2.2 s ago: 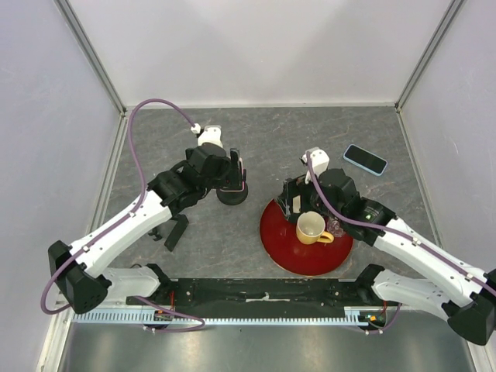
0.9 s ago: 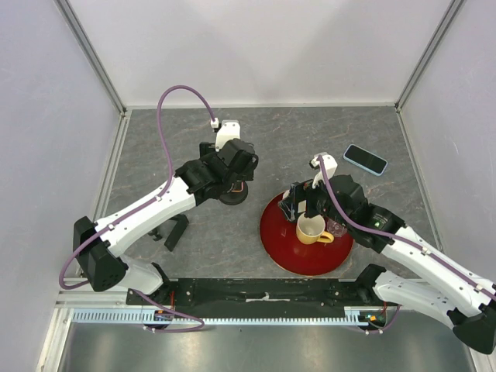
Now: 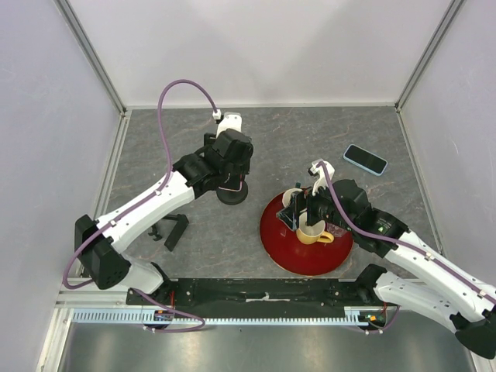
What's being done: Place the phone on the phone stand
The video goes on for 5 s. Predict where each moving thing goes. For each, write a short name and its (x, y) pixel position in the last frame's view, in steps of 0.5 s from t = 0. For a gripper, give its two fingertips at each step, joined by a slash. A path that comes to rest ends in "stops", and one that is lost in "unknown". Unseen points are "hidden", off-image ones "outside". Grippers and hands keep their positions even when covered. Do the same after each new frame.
round-base stand with pink phone: (232, 181) (221, 162) (241, 140) (267, 124) (276, 119) (280, 116) stops
robot's left gripper: (219, 157)/(242, 159) (209, 135)/(231, 137) (224, 107)/(244, 110) (266, 90)/(282, 99) (279, 86)/(289, 100) (279, 85)/(286, 100) (281, 74)/(290, 94) (266, 77)/(278, 94) (205, 124)/(226, 120) (152, 205)/(171, 186) (160, 228)/(169, 213)
robot's right gripper: (278, 214)/(298, 202) (281, 208)/(303, 199) (284, 201)/(309, 195) (291, 194)/(317, 189) (293, 191)/(319, 188) (290, 192)/(317, 188) (290, 192)/(317, 188) (290, 193)/(316, 189) (290, 197)/(315, 190) (286, 201)/(310, 192) (287, 202)/(311, 192)

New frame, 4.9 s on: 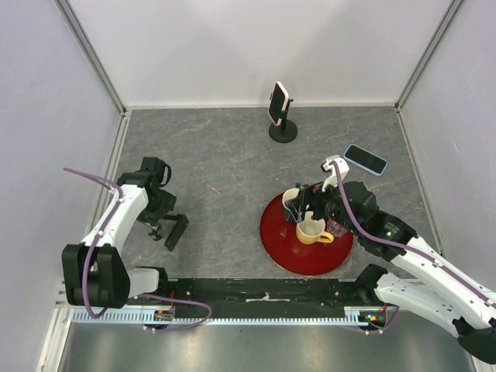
black folding phone stand: (169, 228) (168, 226) (180, 222) (191, 218) (195, 216) (195, 216) (203, 216) (221, 207) (238, 184) (245, 179) (247, 187)
robot's left gripper: (159, 227)/(169, 211) (168, 229)/(172, 221) (194, 232)/(201, 218) (188, 216)/(199, 193) (151, 203)/(163, 182) (144, 208)/(159, 189) (157, 212)/(171, 196) (185, 196)/(200, 186) (203, 178)/(213, 180) (236, 182)/(235, 188) (243, 192)/(243, 192)
robot's right gripper: (287, 202)/(311, 192) (286, 202)/(310, 193) (278, 206)/(302, 197) (258, 212)/(281, 203) (214, 211)/(239, 206) (199, 218)/(220, 216) (211, 216)/(212, 216) (240, 214)/(240, 214) (252, 179)/(252, 179) (254, 181)/(254, 181) (253, 187)/(255, 187)

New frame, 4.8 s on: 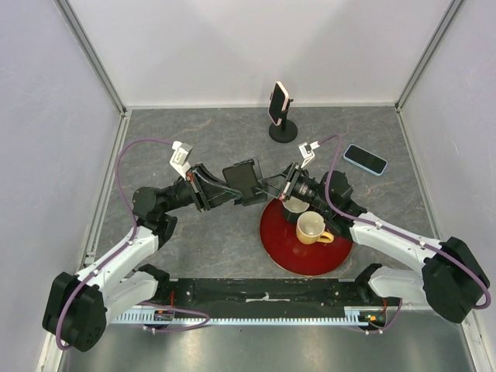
black folding phone stand: (246, 182) (247, 193) (245, 208) (245, 215) (246, 220) (252, 214) (282, 167) (292, 150) stops
robot's left gripper: (242, 191)/(242, 192) (243, 199)/(243, 199) (239, 214)/(239, 214) (239, 222)/(239, 222) (241, 226)/(241, 226) (242, 224)/(242, 225) (221, 180)/(231, 185) (214, 185)/(227, 190) (216, 188)/(229, 194) stops
robot's right gripper: (253, 183)/(253, 183) (255, 201)/(266, 194) (274, 225)/(281, 206) (253, 209)/(256, 198) (249, 208)/(252, 199) (251, 201)/(251, 201) (283, 157)/(283, 157) (305, 143)/(305, 143) (297, 137)/(297, 137) (296, 137)/(300, 138) (303, 134)/(322, 142)

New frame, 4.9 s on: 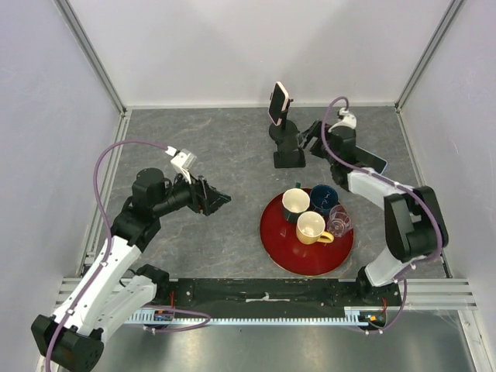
phone in light blue case: (365, 160) (365, 160) (365, 160) (365, 160) (361, 163) (355, 160) (353, 158) (353, 161) (353, 164) stops
robot's left gripper: (217, 189)/(230, 197) (224, 197)/(235, 210) (230, 204)/(241, 218) (230, 204)/(241, 217) stops
robot's right gripper: (300, 135)/(318, 143) (370, 127)/(389, 142) (366, 132)/(382, 146) (364, 140)/(380, 154) (356, 161)/(376, 174) (344, 164)/(368, 167) (344, 162)/(364, 164) (345, 161)/(365, 163) (348, 154)/(367, 159) (346, 151)/(369, 156) (344, 163)/(368, 165)

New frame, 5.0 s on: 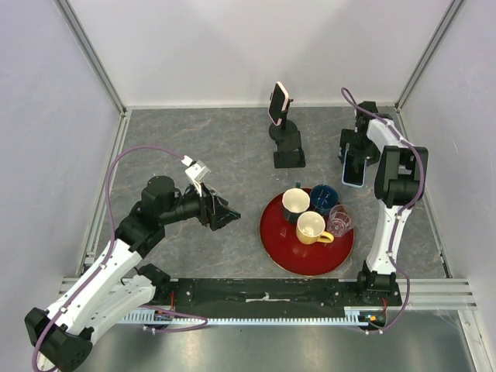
phone in light blue case: (354, 166) (354, 167) (354, 168) (354, 168) (354, 169) (354, 167) (356, 158) (338, 140) (276, 155) (255, 188) (254, 199)
robot's left gripper: (229, 203)/(240, 214) (229, 203)/(240, 214) (229, 203)/(240, 214) (229, 203)/(240, 214) (228, 202)/(239, 213) (228, 202)/(239, 213) (229, 202)/(240, 213) (230, 202)/(240, 212) (219, 189)/(231, 192) (217, 176)/(228, 178) (236, 188)/(241, 190)
robot's right gripper: (344, 163)/(368, 165) (344, 164)/(366, 168) (345, 166)/(365, 170) (345, 166)/(364, 170) (345, 165)/(364, 169) (345, 165)/(363, 171) (349, 154)/(368, 160) (337, 124)/(357, 125) (260, 161)/(277, 145) (244, 195)/(257, 173) (245, 207)/(256, 183)

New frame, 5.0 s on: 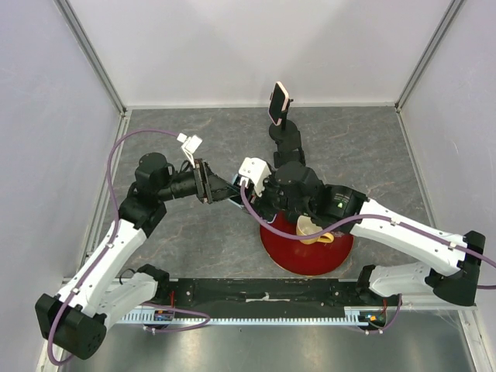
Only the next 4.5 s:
phone in light blue case: (254, 199) (256, 202) (253, 201) (251, 196) (247, 191) (246, 190) (264, 161) (290, 135) (294, 136) (289, 136)
robot's left gripper: (236, 187)/(241, 190) (243, 195)/(243, 195) (238, 197)/(238, 197) (231, 194)/(231, 194) (228, 191)/(228, 191) (227, 191)/(227, 191) (219, 187)/(225, 185) (199, 182)/(215, 183) (197, 188)/(215, 192) (197, 190)/(215, 194)
robot's right gripper: (245, 206)/(256, 183) (247, 210)/(259, 186) (255, 215)/(276, 193) (277, 199)/(290, 199) (263, 194)/(264, 194) (261, 193)/(261, 193) (275, 167)/(276, 167) (300, 128)/(302, 129) (303, 131)/(306, 132) (298, 132)/(300, 132)

